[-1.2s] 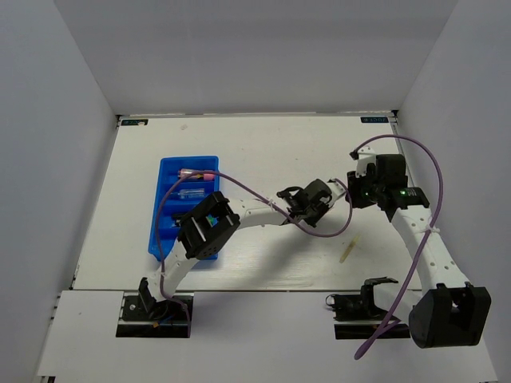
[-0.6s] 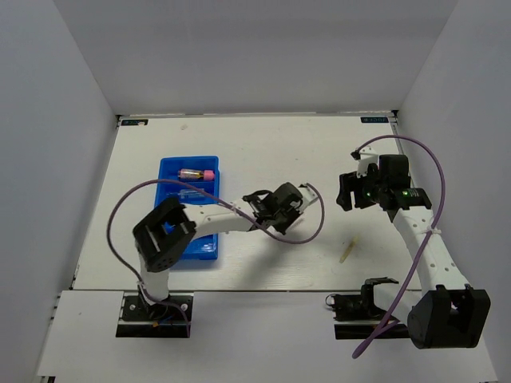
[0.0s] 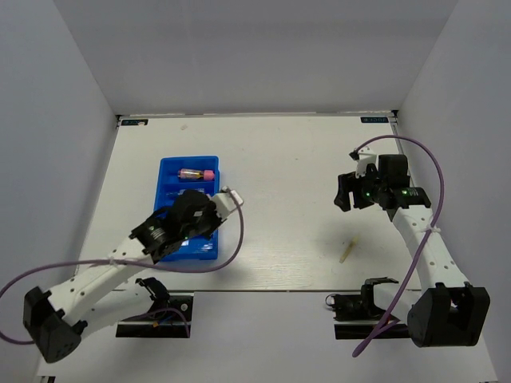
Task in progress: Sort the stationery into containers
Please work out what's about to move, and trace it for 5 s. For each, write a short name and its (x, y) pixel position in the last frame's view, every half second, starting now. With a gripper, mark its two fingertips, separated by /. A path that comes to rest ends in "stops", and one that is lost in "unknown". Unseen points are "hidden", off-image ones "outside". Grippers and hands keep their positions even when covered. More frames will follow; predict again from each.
pink pen: hidden hidden (193, 215) (202, 234) (202, 251) hidden hidden (202, 251) stops
pale yellow pen: (349, 249) (349, 249) (349, 249) (349, 249) (349, 249) (349, 249) (349, 249) (349, 251) (349, 254) (349, 246) (313, 222)
robot's left gripper: (221, 216)/(222, 218) (183, 213)/(185, 214) (191, 225)/(192, 226) (190, 232)/(194, 238) (181, 215)/(197, 233) (207, 214)/(220, 231) (220, 234)/(232, 252) (226, 229)/(238, 249) (226, 221)/(239, 243) (224, 215)/(239, 238) (224, 192)/(242, 215)
robot's right gripper: (335, 201)/(354, 194) (334, 202)/(353, 196) (334, 202)/(353, 196) (334, 202)/(353, 197) (334, 208)/(343, 201) (344, 252)/(339, 234) (348, 258)/(343, 243) (347, 255)/(345, 249) (348, 258)/(346, 252) (350, 255)/(350, 255) (313, 217)/(313, 217)

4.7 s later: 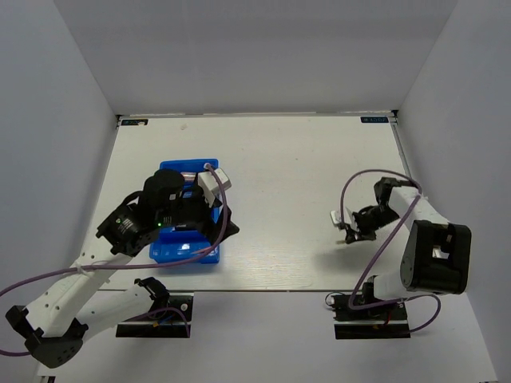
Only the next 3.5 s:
pale yellow pen: (350, 240) (286, 210) (222, 209) (192, 211) (192, 236) (192, 240) (192, 244) (192, 246)
robot's left gripper: (223, 205)/(239, 228) (227, 178)/(247, 200) (240, 168)/(258, 190) (248, 165)/(265, 189) (246, 170)/(262, 194) (243, 175)/(259, 199) (241, 173)/(257, 197) (206, 175)/(233, 190)
robot's right gripper: (346, 242)/(346, 242) (280, 208)/(280, 208) (214, 206)/(214, 206) (182, 207)/(182, 207) (182, 235)/(182, 235) (182, 242)/(184, 231) (193, 191)/(196, 189) (275, 166)/(296, 156)

